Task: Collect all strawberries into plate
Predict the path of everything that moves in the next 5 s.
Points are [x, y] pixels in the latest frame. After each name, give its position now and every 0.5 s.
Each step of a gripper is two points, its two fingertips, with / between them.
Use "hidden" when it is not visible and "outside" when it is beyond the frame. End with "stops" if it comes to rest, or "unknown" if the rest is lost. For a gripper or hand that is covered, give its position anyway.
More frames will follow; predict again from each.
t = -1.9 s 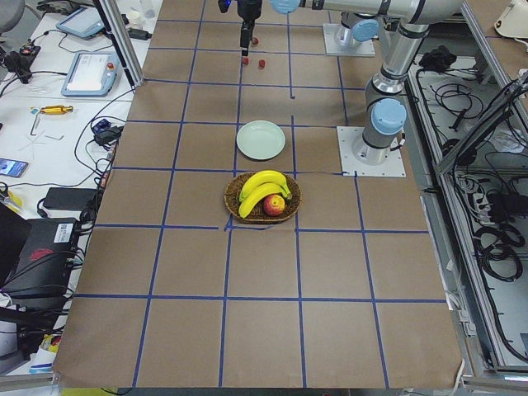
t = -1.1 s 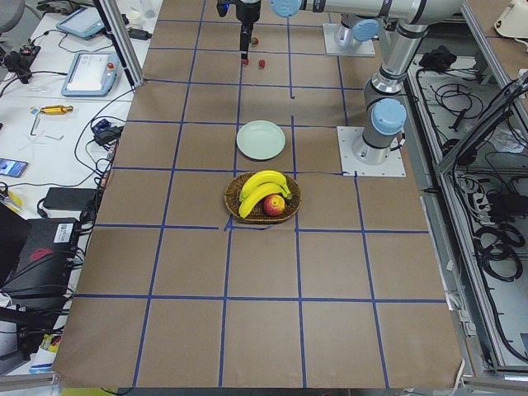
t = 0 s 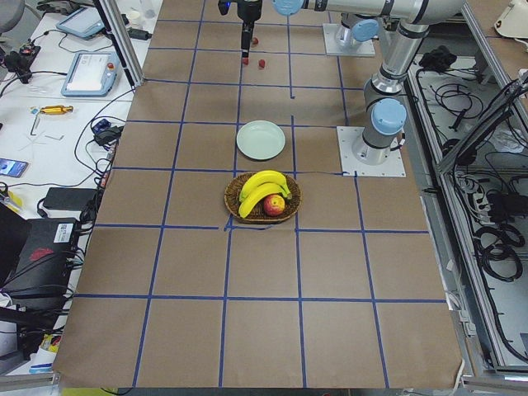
red strawberry: [255, 40] [255, 40] [255, 40] [255, 40] [255, 40] [255, 40] hidden hidden hidden hidden [265, 92]
robot's right gripper: outside [245, 3]/outside [249, 23]/[251, 11] [256, 38]/[256, 28] [258, 44]/[257, 35] [255, 45]/[254, 37] [254, 44]/[254, 40] [245, 48]/[246, 44] [249, 67]/[249, 63] [261, 86]/[261, 83] [265, 95]/[264, 90]

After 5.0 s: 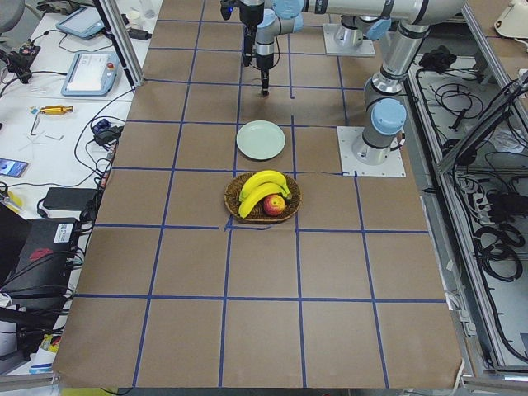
red strawberry: [245, 61] [245, 61] [245, 61] [245, 61] [245, 61] [243, 68] [245, 79] [253, 94] [259, 102] stops
robot's right gripper: [265, 95]/[264, 89] [256, 81]/[256, 70] [247, 64]/[250, 52] [245, 64]/[249, 53] [246, 63]/[248, 59] [239, 66]/[241, 63] [246, 82]/[246, 79] [258, 102]/[258, 99] [260, 105]/[260, 98] [253, 78]/[255, 67] [257, 65]/[257, 52]

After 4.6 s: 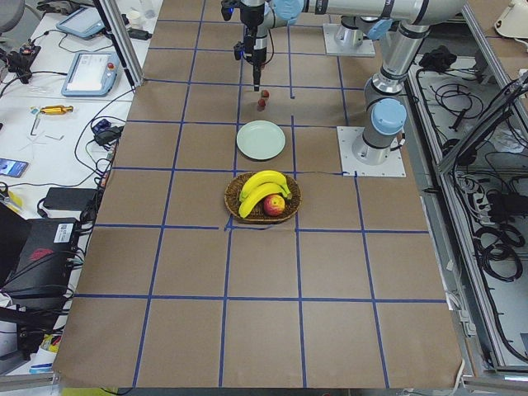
red strawberry: hidden hidden hidden [262, 64] [257, 67] [252, 71] [247, 84] [248, 93] stops
robot's right gripper: [252, 73]/[254, 62] [257, 65]/[257, 52] [263, 68]/[263, 56] [265, 68]/[265, 62] [259, 65]/[259, 62] [255, 75]/[255, 73] [250, 93]/[250, 90] [252, 99]/[252, 96] [252, 95]/[252, 87] [248, 49]/[249, 39] [244, 1]/outside

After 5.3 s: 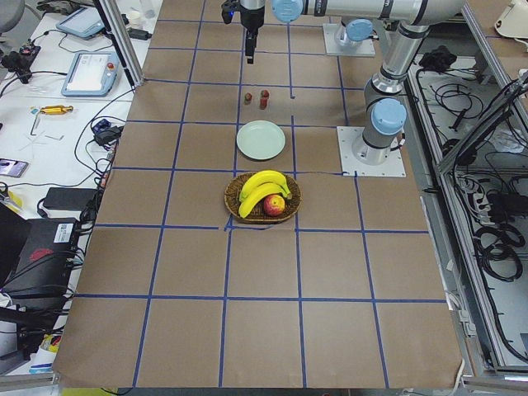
red strawberry: [248, 97] [248, 97] [248, 97] [248, 97] [248, 97] [248, 97] [248, 97] [248, 96] [248, 95] [248, 94] [253, 112]
robot's left gripper: [250, 65]/[253, 50] [251, 66]/[253, 51] [251, 66]/[253, 51] [246, 75]/[246, 59] [242, 90]/[241, 74] [238, 95]/[236, 81] [241, 100]/[239, 87] [248, 105]/[247, 94] [248, 103]/[248, 98] [248, 102]/[248, 97] [255, 120]/[256, 115]

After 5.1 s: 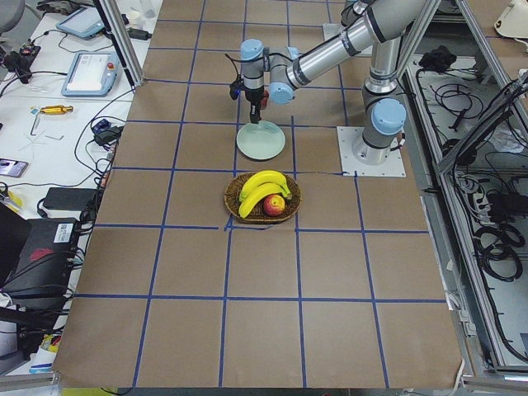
red strawberry: [263, 101] hidden hidden [263, 101] [263, 101] [263, 101] [262, 101] [261, 100] [261, 111] [260, 122] [260, 130]
red strawberry: [255, 118] [256, 131] [250, 134] [245, 135] stops
robot's left gripper: [257, 126]/[258, 121] [262, 138]/[263, 129] [255, 122]/[254, 108] [264, 106]/[253, 95] [268, 104]/[255, 95] [268, 107]/[257, 99] [265, 106]/[260, 102] [260, 108]/[256, 104] [260, 125]/[256, 120] [263, 127]/[256, 119] [262, 105]/[256, 93]

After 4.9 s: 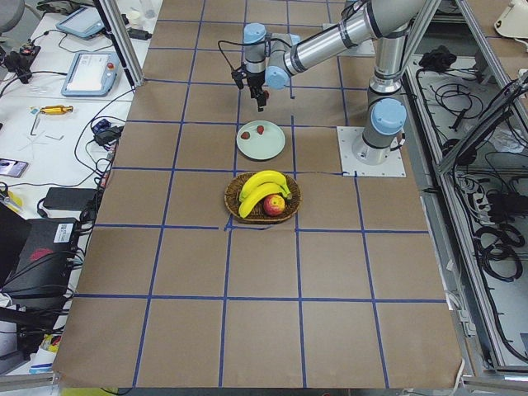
red strawberry: [265, 95] [264, 96] [264, 96] [262, 93] [260, 103] [260, 120] [264, 135] [270, 144] [272, 144] stops
robot's left gripper: [261, 110]/[254, 98] [267, 100]/[263, 89] [269, 101]/[267, 94] [267, 99]/[266, 95] [261, 101]/[260, 97] [261, 122]/[261, 117] [263, 135]/[264, 130] [248, 124]/[250, 110] [236, 76]/[239, 61] [238, 66]/[240, 51] [241, 67]/[242, 51]

